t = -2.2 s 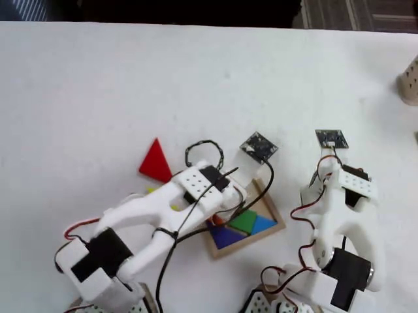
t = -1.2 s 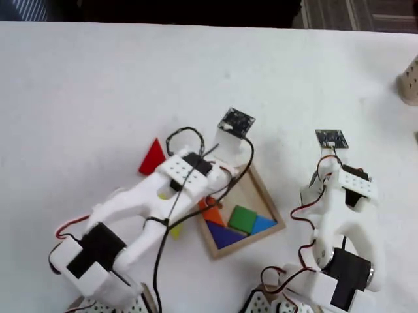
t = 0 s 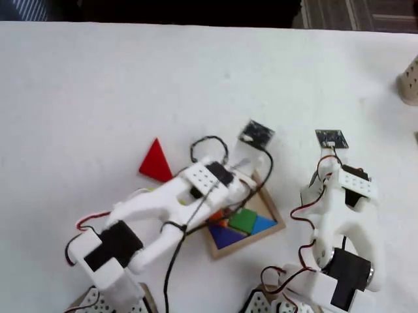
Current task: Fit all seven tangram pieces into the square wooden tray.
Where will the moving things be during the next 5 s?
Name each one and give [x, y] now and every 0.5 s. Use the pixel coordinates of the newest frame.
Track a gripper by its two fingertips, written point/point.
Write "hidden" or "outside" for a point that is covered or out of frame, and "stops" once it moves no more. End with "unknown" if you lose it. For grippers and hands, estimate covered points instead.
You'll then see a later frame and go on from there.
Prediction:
left gripper: [225, 197]/[229, 202] [233, 202]/[238, 206] [220, 189]/[225, 194] [222, 194]/[227, 198] [223, 199]/[228, 203] [222, 199]/[227, 203] [230, 204]/[235, 208] [238, 211]/[242, 216] [231, 202]/[236, 206] [191, 182]/[197, 186] [133, 162]/[142, 165]
right gripper: [303, 203]/[310, 205] [303, 203]/[310, 205] [303, 203]/[310, 205] [303, 203]/[310, 205] [303, 203]/[310, 205] [303, 203]/[310, 205] [303, 203]/[310, 205] [303, 203]/[310, 205] [303, 203]/[310, 205] [290, 199]/[296, 199] [269, 192]/[274, 190]

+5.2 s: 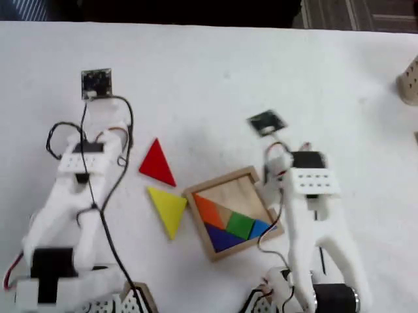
red triangle: [157, 165] [157, 165] [157, 165] [157, 165] [157, 165] [157, 165] [157, 165] [157, 165] [156, 165] [159, 171] [157, 175]
square wooden tray: [234, 212] [234, 212] [244, 206] [258, 206] stops
green square: [240, 225] [240, 225] [247, 220] [256, 219] stops
orange parallelogram: [209, 211] [209, 211] [220, 200] [235, 193] stops
purple triangle: [222, 238] [222, 238] [226, 227] [234, 222] stops
small blue triangle: [261, 229] [261, 229] [266, 228] [273, 233] stops
small tan triangle: [225, 215] [225, 215] [234, 206] [247, 202] stops
left gripper: [110, 155]/[120, 156] [108, 147]/[120, 148] [108, 143]/[121, 145] [107, 143]/[120, 144] [100, 141]/[116, 140] [88, 138]/[116, 129] [124, 157]/[151, 155] [133, 170]/[165, 169] [136, 166]/[168, 165] [138, 173]/[174, 174] [133, 184]/[181, 186]
right gripper: [260, 190]/[265, 186] [245, 184]/[250, 181] [258, 176]/[263, 174] [281, 174]/[287, 174] [267, 169]/[273, 169] [230, 171]/[237, 168] [244, 177]/[250, 175] stops

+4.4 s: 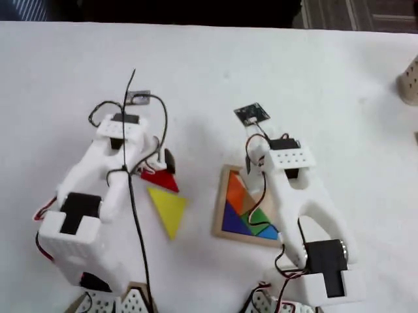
red triangle: [159, 171] [158, 174] [154, 181] [150, 189] [143, 199] [137, 223] [139, 242] [140, 248] stops
yellow triangle: [168, 209] [168, 209] [166, 216] [162, 225] [159, 236] [157, 257] [158, 272] [159, 277] stops
left gripper: [139, 171]/[173, 172] [134, 182]/[180, 184] [137, 179]/[175, 180] [142, 173]/[166, 172] [140, 170]/[154, 168] [129, 188]/[139, 187] [125, 207]/[134, 210] [128, 218]/[136, 223] [140, 230]/[147, 237] [133, 232]/[140, 239] [58, 204]/[70, 205]
right gripper: [244, 177]/[250, 175] [244, 177]/[250, 175] [244, 177]/[250, 175] [244, 177]/[250, 175] [244, 177]/[250, 175] [243, 178]/[249, 175] [243, 178]/[249, 175] [248, 177]/[254, 174] [259, 173]/[265, 172] [261, 172]/[268, 171] [239, 175]/[245, 171]

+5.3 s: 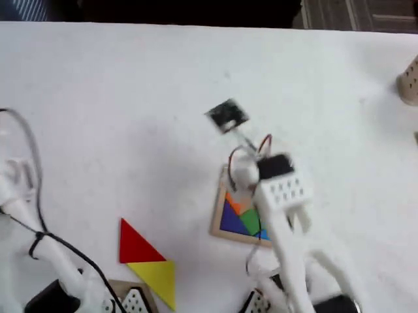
red triangle: [137, 247] [137, 247] [137, 247] [136, 245] [135, 241] [134, 238] [133, 234] [130, 228] [128, 225] [119, 222] [112, 219]
yellow triangle: [159, 277] [159, 277] [159, 277] [159, 273] [158, 265] [158, 262] [158, 253] [160, 238] [162, 230] [162, 215] [165, 194]
right gripper: [225, 176]/[231, 171] [200, 225]/[203, 219] [175, 274]/[176, 267] [163, 285]/[164, 278] [161, 270]/[164, 264] [160, 279]/[162, 272] [160, 288]/[161, 282] [158, 263]/[160, 257] [153, 258]/[155, 252] [150, 237]/[153, 231] [137, 229]/[140, 223]

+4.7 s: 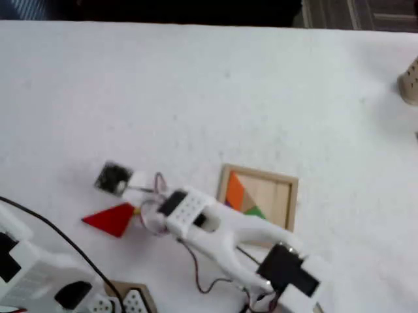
red triangle: [113, 220] [112, 219] [117, 215] [112, 189] [112, 189] [112, 189] [112, 190] [115, 190] [119, 191] [122, 193] [124, 188]
yellow triangle: [161, 208] [168, 185] [168, 185] hidden [168, 185] stops
left gripper: outside outside outside outside [7, 169]/[37, 160] [83, 181]/[120, 176] [89, 185]/[129, 189] [98, 188]/[138, 193] [105, 190]/[143, 193] [110, 190]/[146, 193] [113, 188]/[145, 190]
right gripper: [150, 224]/[153, 218] [128, 231]/[131, 226] [120, 244]/[123, 238] [144, 195]/[149, 190] [176, 168]/[182, 162] [201, 159]/[208, 155] stops

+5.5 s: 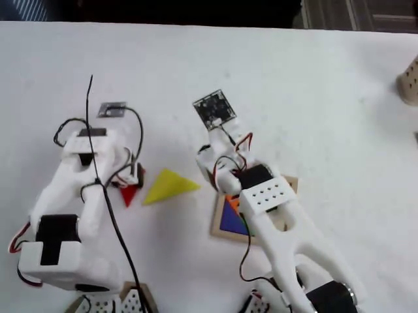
red triangle: [125, 179] [110, 166] [93, 165] [85, 169] [78, 172] [82, 173] [86, 173] [83, 170] [95, 161] [96, 153] [93, 149]
left gripper: [114, 185]/[141, 186] [105, 180]/[125, 176] [93, 179]/[112, 174] [89, 168]/[108, 163] [89, 171]/[111, 168] [71, 177]/[124, 173] [71, 181]/[118, 175] [71, 178]/[114, 176] [78, 174]/[112, 176] [81, 170]/[106, 171] [81, 168]/[102, 167]

